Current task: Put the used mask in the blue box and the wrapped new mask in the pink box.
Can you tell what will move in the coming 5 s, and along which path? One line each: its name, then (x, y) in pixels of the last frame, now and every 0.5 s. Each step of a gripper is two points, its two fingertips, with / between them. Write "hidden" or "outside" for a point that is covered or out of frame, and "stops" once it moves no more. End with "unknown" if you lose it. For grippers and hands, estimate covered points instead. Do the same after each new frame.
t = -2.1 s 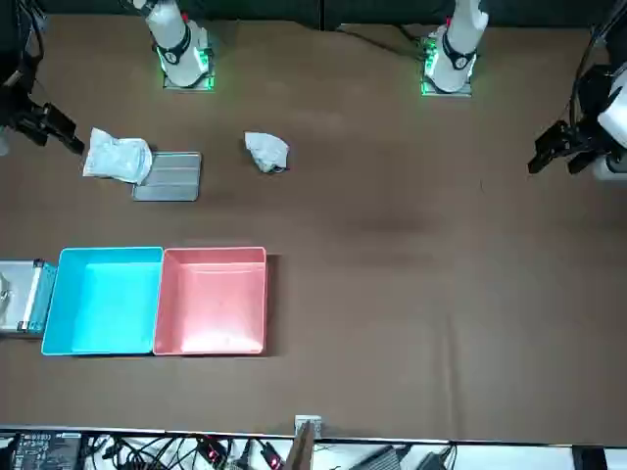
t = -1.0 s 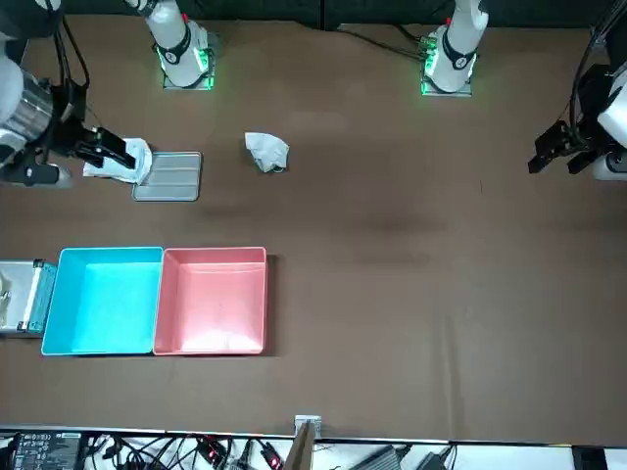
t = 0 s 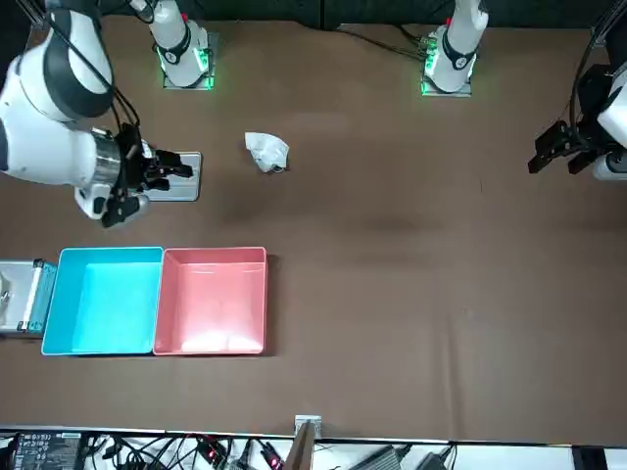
left gripper: (190, 177)/(192, 168) (215, 169)/(217, 161) (236, 162)/(237, 154) (248, 157)/(249, 148) (257, 152)/(258, 141) (259, 149)/(260, 136) (260, 150)/(261, 136) (258, 149)/(259, 142) (257, 149)/(258, 144) (256, 152)/(257, 147) (253, 156)/(254, 153)

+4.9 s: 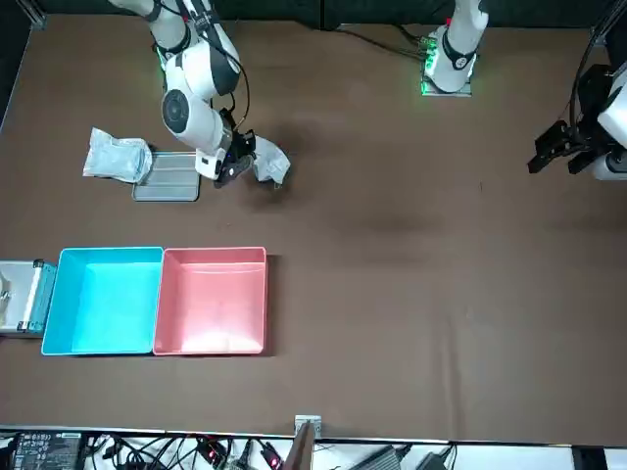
crumpled white used mask: (268, 159) (259, 163) (237, 183) (182, 217) (136, 250) (113, 280) (114, 294) (115, 300) stops
left gripper: (255, 156)/(256, 152) (243, 161)/(245, 157) (219, 179)/(221, 174) (164, 210)/(167, 205) (119, 241)/(122, 236) (99, 270)/(102, 265) (102, 286)/(104, 280) (103, 286)/(105, 280) (97, 273)/(99, 267) (96, 249)/(99, 243) (117, 217)/(120, 210)

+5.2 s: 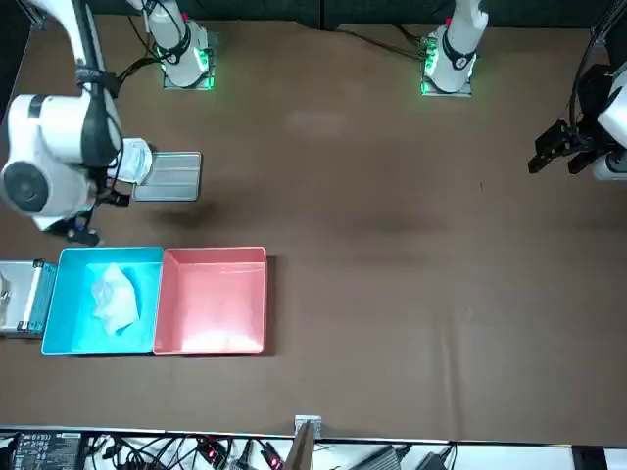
plastic-wrapped new mask: (118, 158) (118, 158) (118, 158) (118, 158) (118, 158) (118, 158) (118, 158) (118, 158) (118, 159) (113, 154) (109, 142)
left gripper: (127, 206)/(130, 198) (143, 171)/(147, 164) (143, 169)/(147, 159) (143, 166)/(148, 155) (143, 164)/(148, 152) (141, 165)/(146, 152) (142, 165)/(147, 153) (143, 163)/(146, 154) (141, 158)/(144, 153) (129, 148)/(131, 144) (120, 134)/(123, 130)

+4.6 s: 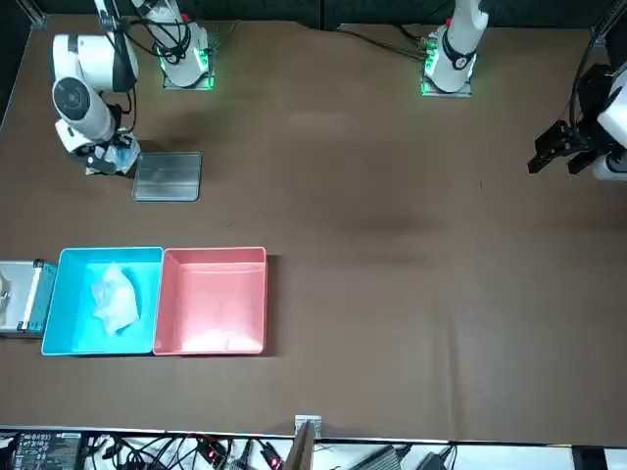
plastic-wrapped new mask: (113, 153) (108, 140) (112, 162) (143, 214) (167, 243) (190, 268) (213, 289) (225, 293) (225, 299) stops
left gripper: (126, 146)/(128, 142) (119, 131)/(122, 127) (115, 152)/(118, 147) (143, 204)/(146, 199) (169, 235)/(172, 229) (194, 261)/(197, 255) (216, 283)/(219, 276) (229, 284)/(233, 274) (217, 278)/(221, 267) (175, 259)/(180, 249) (135, 235)/(138, 226)

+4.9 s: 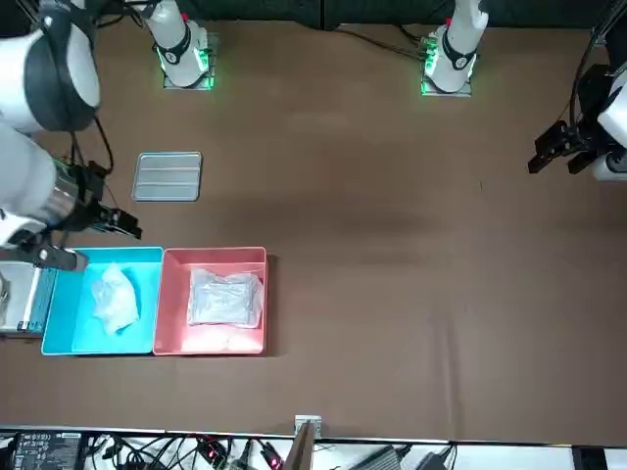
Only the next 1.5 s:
left gripper: (138, 239)/(141, 230) (120, 213)/(124, 205) (103, 187)/(106, 179) (85, 162)/(89, 154)

